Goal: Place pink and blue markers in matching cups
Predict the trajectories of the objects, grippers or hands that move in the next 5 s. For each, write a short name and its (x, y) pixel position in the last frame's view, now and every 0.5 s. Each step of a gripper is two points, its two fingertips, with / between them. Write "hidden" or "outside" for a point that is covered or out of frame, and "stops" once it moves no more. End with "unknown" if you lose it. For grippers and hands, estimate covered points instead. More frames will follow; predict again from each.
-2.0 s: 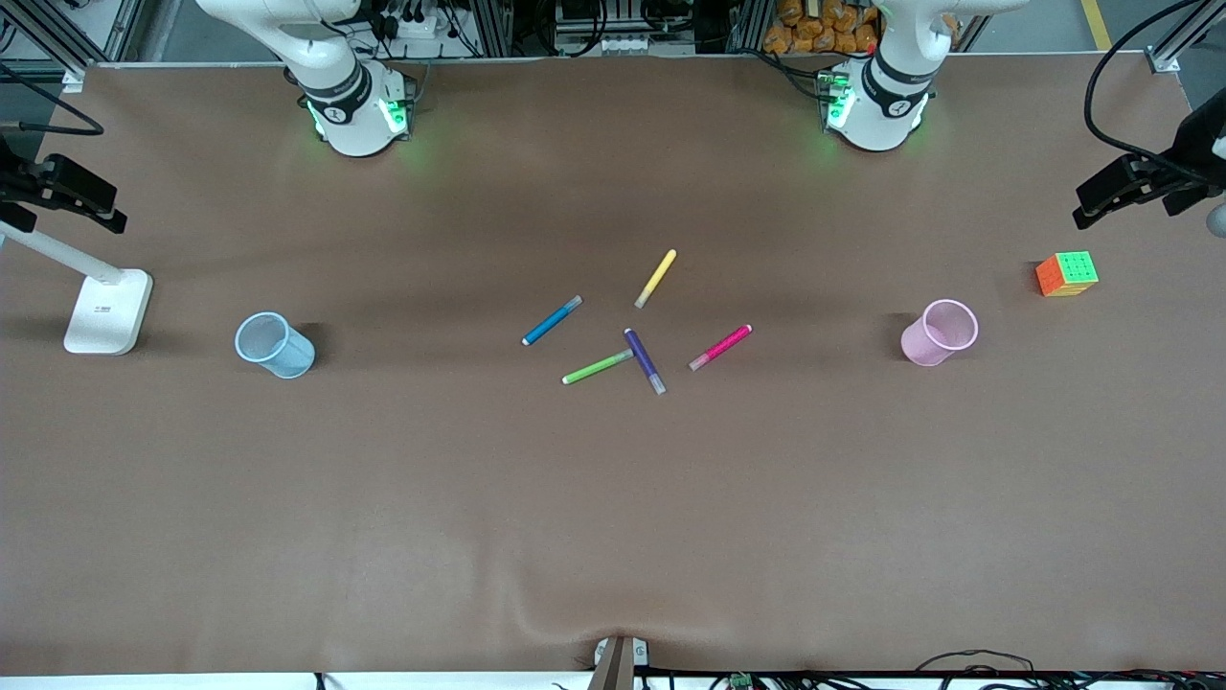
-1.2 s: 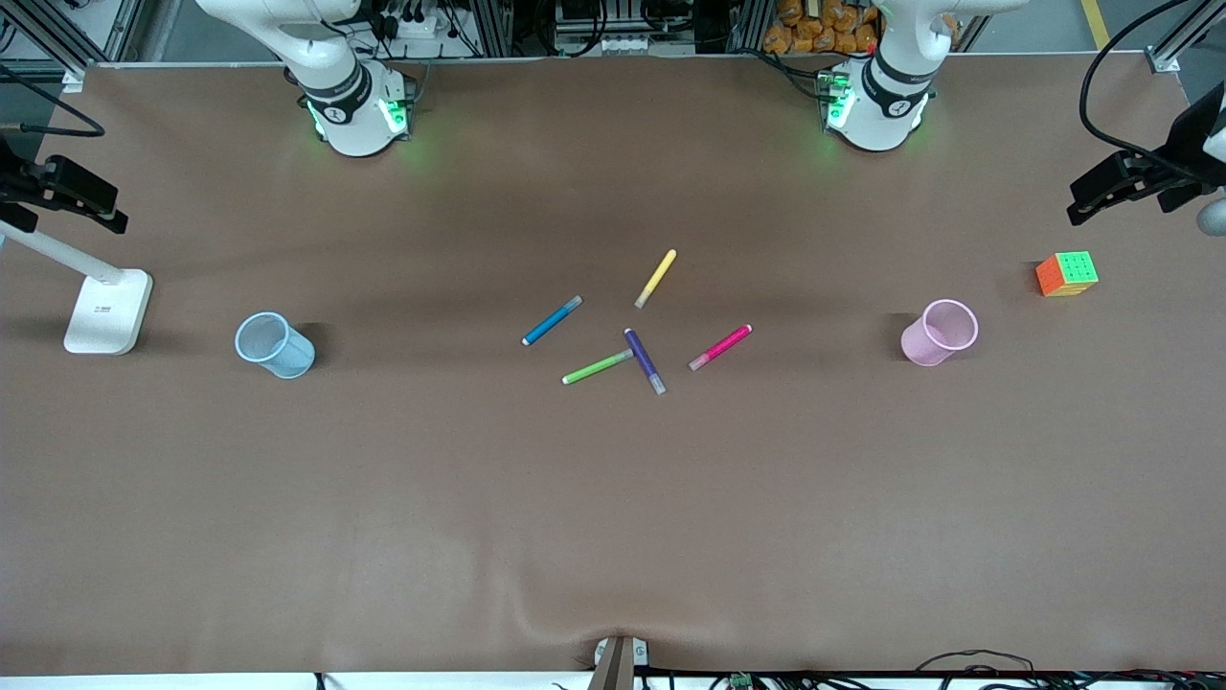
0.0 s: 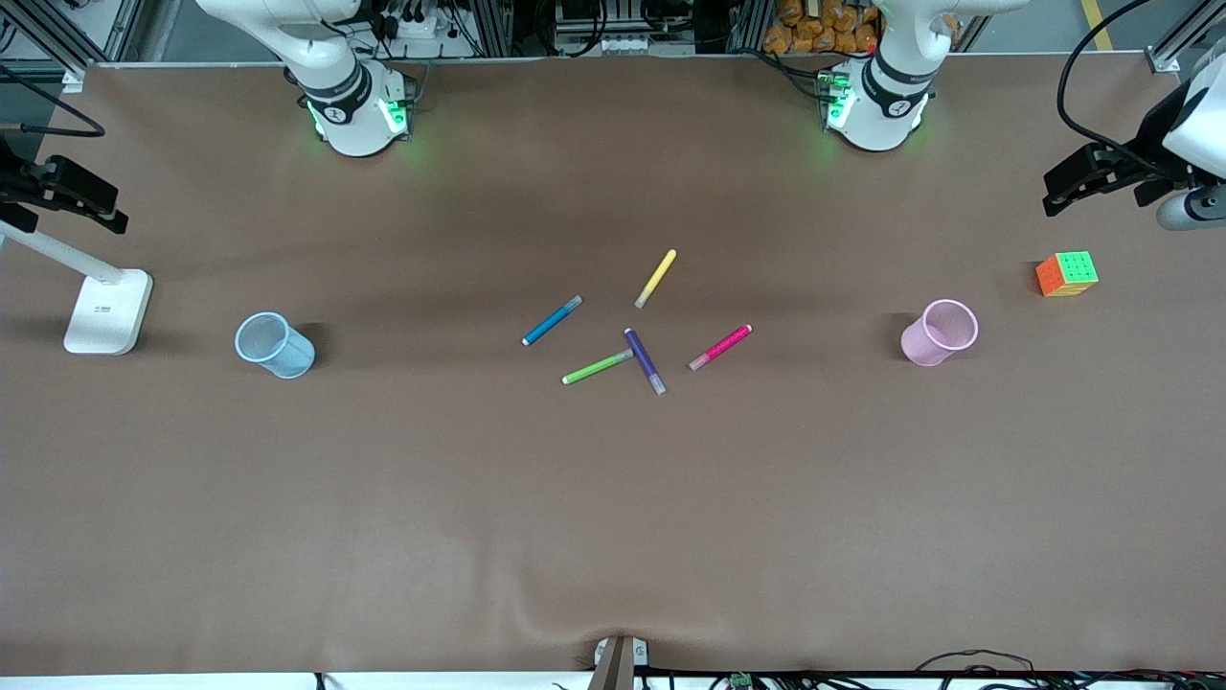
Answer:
robot's left gripper: (1054, 213)/(1139, 202) (1050, 213)/(1134, 203) (1033, 222)/(1116, 213) (999, 238)/(1077, 231) (909, 254)/(983, 251) (831, 255)/(900, 254) (802, 256)/(866, 258) (769, 263)/(825, 274) (716, 276)/(761, 296) (708, 300)/(748, 327) (698, 326)/(732, 360)

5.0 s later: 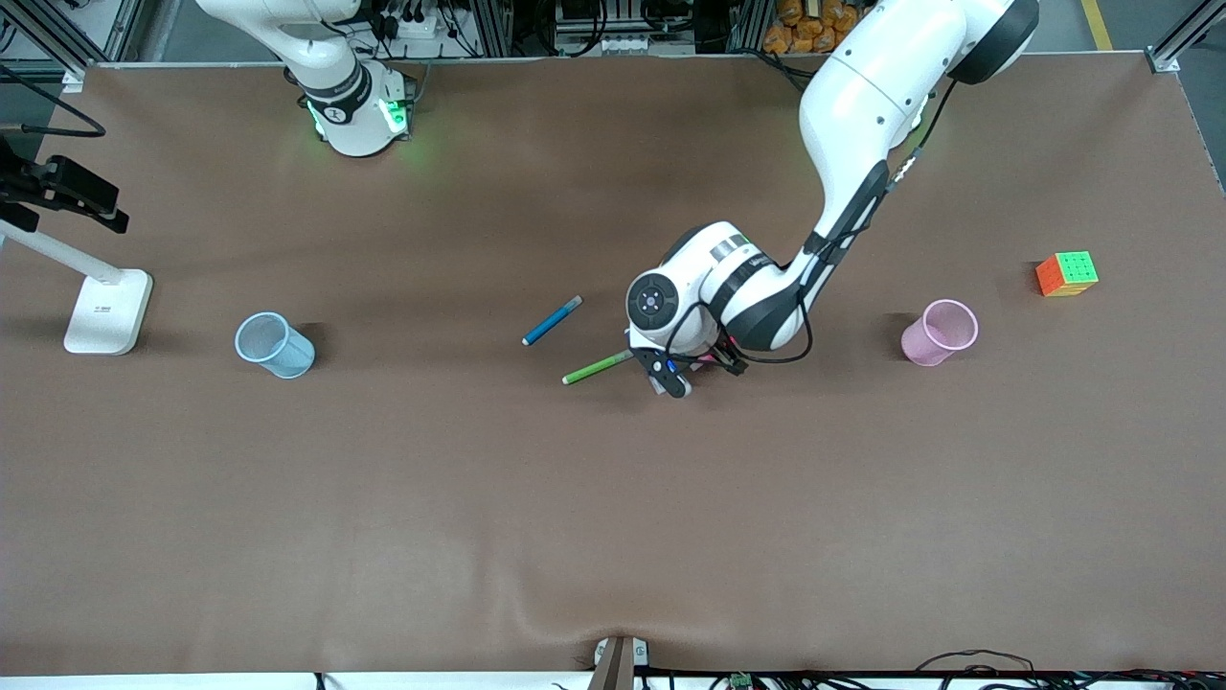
pink marker: (720, 347) (720, 347) (720, 347) (720, 347) (720, 347) (720, 347) (720, 347) (745, 364) hidden hidden hidden
robot's left gripper: (697, 325)/(732, 359) (704, 334)/(730, 366) (702, 337)/(726, 368) (693, 341)/(714, 368) (694, 345)/(710, 367) (693, 347)/(704, 361) (694, 354)/(699, 360) (717, 378)/(725, 385) (795, 382)/(803, 390) (858, 370)/(867, 379) (890, 360)/(899, 369)
robot's right gripper: (38, 225)/(122, 225) (46, 229)/(129, 229) (88, 267)/(165, 266) (115, 290)/(193, 287) (152, 283)/(223, 292) (231, 270)/(296, 291) (283, 270)/(341, 300) (312, 270)/(367, 304) (412, 291)/(461, 329) (509, 294)/(551, 332) (537, 296)/(574, 332)

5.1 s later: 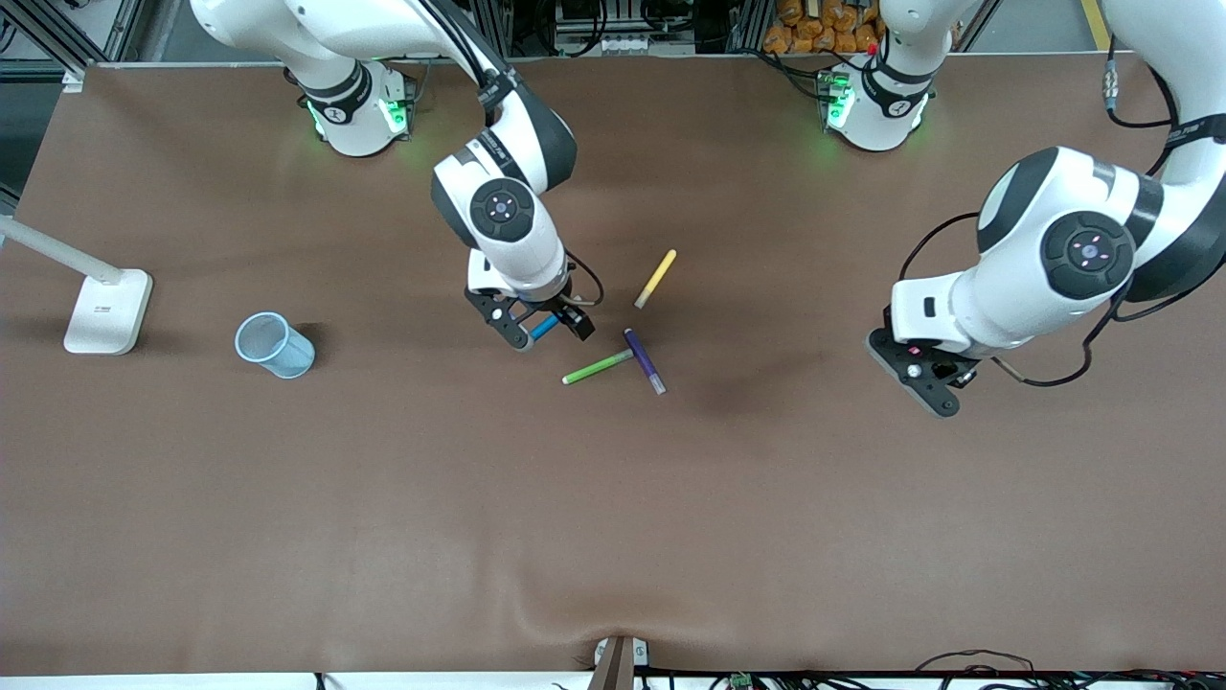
blue marker: (552, 320) (552, 320) (552, 320) (553, 321) (548, 321) hidden (318, 303) (308, 306) (290, 312) (271, 319) (274, 332)
robot's left gripper: (894, 356)/(903, 365) (915, 352)/(924, 361) (932, 333)/(940, 342) (930, 333)/(936, 342) (921, 331)/(927, 340) (922, 329)/(927, 338) (932, 330)/(937, 339) (931, 317)/(950, 351) (938, 311)/(971, 358) (966, 312)/(1008, 359) (948, 314)/(998, 359)
robot's right gripper: (543, 296)/(579, 331) (541, 291)/(575, 326) (549, 290)/(581, 323) (557, 297)/(575, 315) (567, 306)/(573, 312) (506, 297)/(512, 304) (377, 277)/(385, 283) (293, 274)/(302, 279) (259, 276)/(267, 281) (268, 287)/(275, 292) (267, 294)/(289, 309)

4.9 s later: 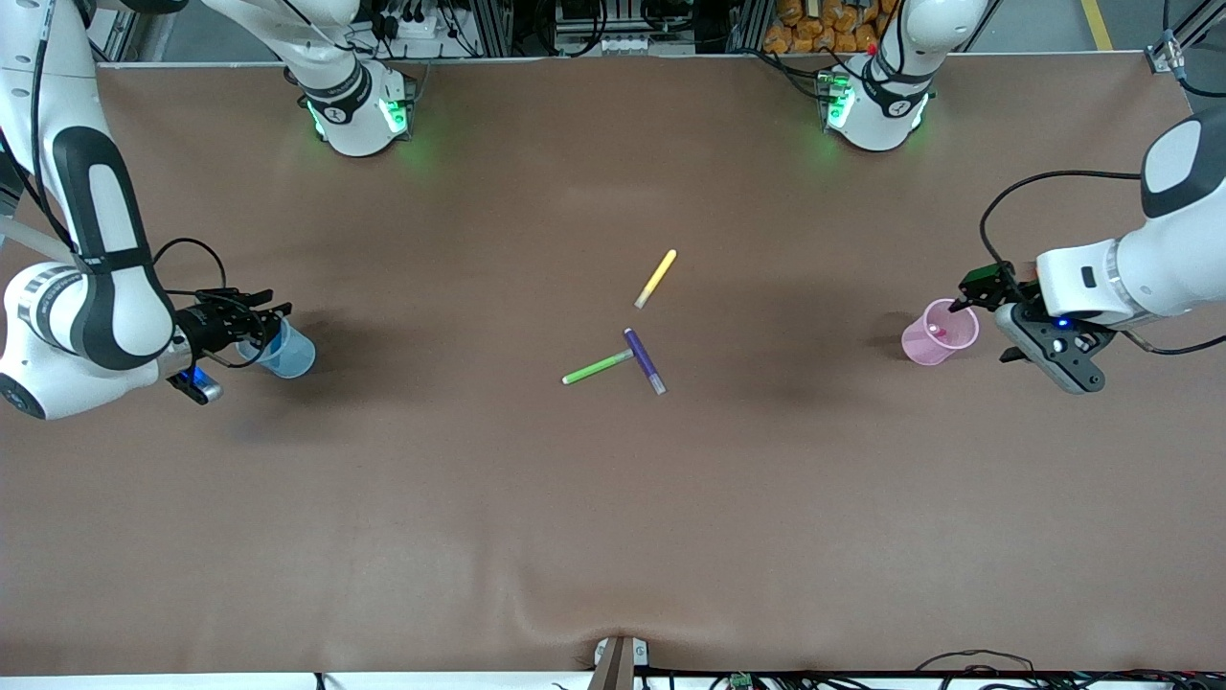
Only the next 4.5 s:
robot's left gripper: (953, 313)/(1002, 358) (949, 315)/(1007, 355) (920, 327)/(988, 353) (887, 358)/(957, 365) (843, 359)/(913, 353) (859, 359)/(928, 346) (936, 374)/(1006, 356) (938, 371)/(1010, 354) (974, 359)/(1051, 343) (1011, 317)/(1090, 300)
robot's right gripper: (270, 294)/(287, 305) (231, 289)/(275, 316) (192, 297)/(243, 321) (122, 294)/(180, 319) (56, 245)/(118, 269) (49, 231)/(123, 246) (52, 209)/(125, 213) (52, 210)/(131, 210) (44, 217)/(125, 217) (41, 219)/(122, 219)

